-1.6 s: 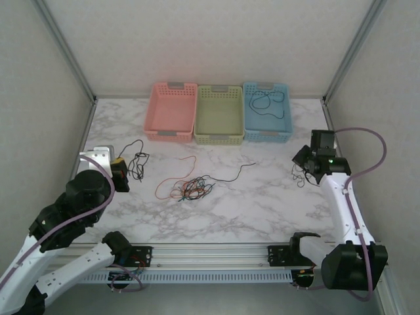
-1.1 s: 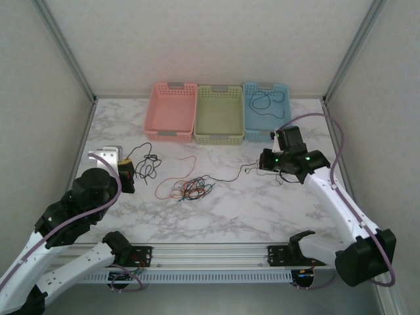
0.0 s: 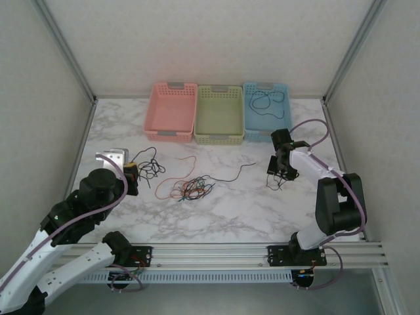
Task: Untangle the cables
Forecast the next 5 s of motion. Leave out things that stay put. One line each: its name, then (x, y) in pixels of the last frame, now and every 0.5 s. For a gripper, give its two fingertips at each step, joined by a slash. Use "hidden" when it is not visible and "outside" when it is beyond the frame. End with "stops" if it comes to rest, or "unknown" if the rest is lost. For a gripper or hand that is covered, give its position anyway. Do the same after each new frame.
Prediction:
thin black cable: (274, 182) (274, 182) (273, 182) (281, 131) (274, 108) (267, 112) stops
black cable: (152, 169) (154, 171) (156, 171) (155, 174) (155, 175) (165, 176) (182, 175) (186, 174) (186, 173) (186, 171) (184, 162)
black cable: (145, 164) (146, 165) (147, 166) (147, 166) (149, 167) (158, 169) (176, 167) (181, 166) (182, 166) (179, 167) (168, 166)
robot's left gripper: (133, 163)/(134, 163) (134, 164)/(134, 164) (134, 164)/(134, 164) (134, 165)/(135, 165) (135, 165)/(135, 165) (145, 167)/(145, 167) (166, 164)/(167, 164) (171, 163)/(172, 163) (172, 162)/(172, 162) (171, 162)/(171, 162) (159, 162)/(159, 163)
robot's right gripper: (274, 172)/(286, 176) (273, 177)/(285, 181) (278, 176)/(279, 176) (285, 114)/(285, 114) (271, 94)/(278, 97) (255, 109)/(265, 113) (210, 154)/(218, 151) (199, 176)/(202, 167) (195, 177)/(198, 170) (195, 171)/(196, 170) (203, 168)/(203, 168)

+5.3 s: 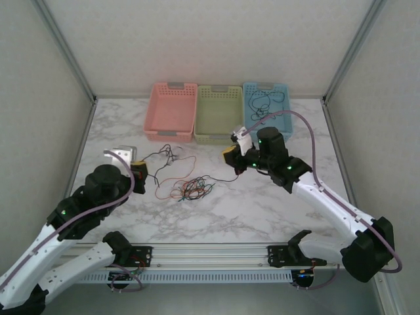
black cable: (182, 152) (184, 163) (186, 175) (189, 184) (191, 179) (191, 171) (191, 170) (192, 170) (201, 155) (213, 148) (219, 151)
black cable: (158, 163) (166, 171) (175, 180) (180, 186) (181, 180) (183, 172) (185, 171) (186, 171) (176, 168) (164, 168) (153, 171)
robot's left gripper: (144, 162)/(144, 162) (143, 162)/(144, 162) (169, 171)/(169, 171) (177, 177)/(178, 177) (179, 169)/(179, 169) (179, 164)/(179, 164) (182, 165)/(182, 165) (183, 165)/(183, 165) (173, 161)/(173, 161) (150, 161)/(150, 161) (140, 165)/(140, 165)
robot's right gripper: (222, 154)/(222, 154) (216, 160)/(222, 155) (196, 171)/(200, 162) (197, 178)/(199, 166) (198, 174)/(200, 162) (201, 175)/(203, 163) (196, 175)/(198, 164) (193, 173)/(194, 171) (209, 157)/(210, 157) (250, 142)/(250, 141) (270, 138)/(271, 138)

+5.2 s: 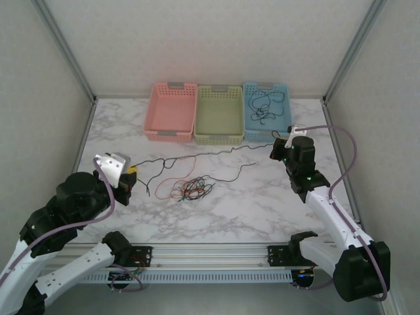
black cable: (220, 152) (223, 153) (269, 121) (276, 98) (281, 95) (272, 105) (268, 102) (266, 103) stops
black cable: (149, 172) (147, 174) (125, 171) (127, 172) (132, 174) (134, 175) (135, 175) (138, 176) stops
robot's left gripper: (133, 166)/(134, 166) (130, 167)/(130, 167) (110, 165)/(111, 165) (113, 166)/(114, 167) (118, 168)/(119, 169) (120, 169)/(120, 169) (121, 170)/(122, 170) (125, 170)/(126, 170) stops
robot's right gripper: (280, 139)/(280, 139) (287, 141)/(287, 141) (306, 145)/(307, 145) (318, 132)/(318, 132) (324, 130)/(325, 130) (314, 125)/(314, 126) (292, 109)/(292, 109) (271, 110)/(271, 110) (264, 114)/(264, 114) (262, 112)/(267, 113) (259, 105)/(269, 107)

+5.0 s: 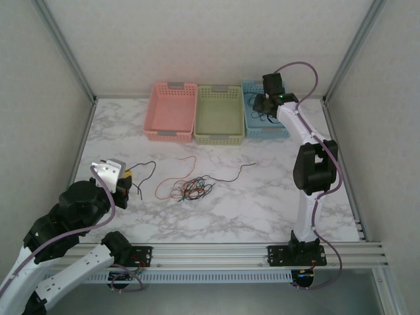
black cable: (141, 175) (141, 176) (141, 176) (142, 176) (142, 177) (144, 177) (155, 175) (159, 171) (163, 171) (166, 172) (199, 143)
robot's left gripper: (128, 170)/(129, 170) (129, 171)/(129, 171) (128, 171)/(129, 171) (129, 171)/(129, 172) (129, 172)/(129, 172) (129, 172)/(129, 172) (143, 169)/(144, 169) (148, 165)/(148, 165) (147, 166)/(148, 166) (153, 169)/(154, 169) (139, 165)/(158, 175)
robot's right gripper: (259, 105)/(269, 107) (251, 117)/(260, 120) (249, 118)/(263, 123) (261, 123)/(272, 125) (259, 127)/(261, 127) (261, 119)/(272, 121) (206, 139)/(216, 136) (165, 165)/(174, 161) (170, 162)/(170, 162) (182, 159)/(182, 158) (225, 125)/(225, 125)

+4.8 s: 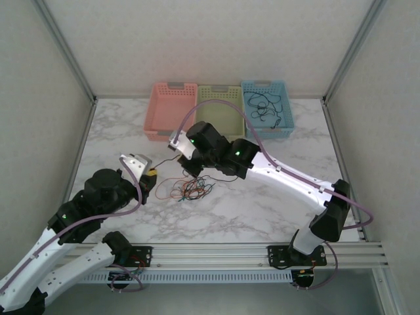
black cable: (171, 164) (239, 115) (262, 113) (264, 116) stops
orange-red cable: (182, 183) (182, 183) (182, 183) (182, 183) (182, 183) (182, 183) (186, 178) (192, 173) (197, 170) (202, 169) (203, 170)
dark green cable: (193, 189) (193, 189) (193, 189) (193, 189) (193, 189) (193, 189) (196, 185) (200, 181) (204, 180) (208, 179) (209, 180)
robot's left gripper: (153, 169)/(155, 170) (135, 166)/(155, 176) (131, 169)/(152, 176) (141, 174)/(160, 176) (155, 183)/(172, 182) (153, 192)/(169, 187) (153, 193)/(169, 188) (155, 194)/(170, 189) (162, 193)/(176, 190) (183, 180)/(195, 180) (196, 171)/(207, 172)
robot's right gripper: (183, 157)/(183, 156) (254, 115)/(254, 115) (276, 103)/(279, 104) (263, 105)/(275, 109) (222, 149)/(232, 147) (201, 179)/(209, 169) (201, 181)/(207, 171) (209, 173)/(209, 172) (217, 164)/(217, 163) (217, 160)/(218, 160) (220, 159)/(220, 159)

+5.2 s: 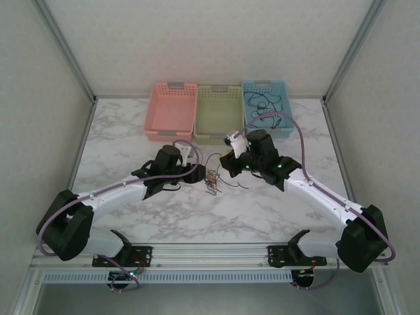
black cable: (220, 173) (223, 170) (246, 163) (263, 142) (267, 106) (267, 100) (266, 103) stops
orange-red cable: (204, 171) (202, 171) (191, 170) (184, 169) stops
dark green cable: (210, 180) (210, 179) (196, 180) (187, 182) (186, 182) (186, 182) (186, 182) (186, 182) (187, 184) (187, 185) (184, 186)
robot's left gripper: (198, 171)/(207, 172) (203, 172)/(203, 172) (187, 172)/(188, 172) (172, 178)/(172, 178) (172, 178)/(172, 178) (172, 178)/(172, 178) (173, 179)/(173, 179) (174, 179)/(174, 179) (175, 179)/(175, 179) (174, 183)/(174, 183) (169, 188)/(169, 188)
robot's right gripper: (220, 159)/(220, 159) (222, 160)/(222, 160) (247, 148)/(248, 148) (267, 146)/(267, 146) (279, 106)/(279, 106) (285, 69)/(285, 69) (276, 80)/(276, 81) (267, 92)/(279, 95) (247, 114)/(257, 116) (207, 184)/(214, 180) (198, 167)/(207, 167)

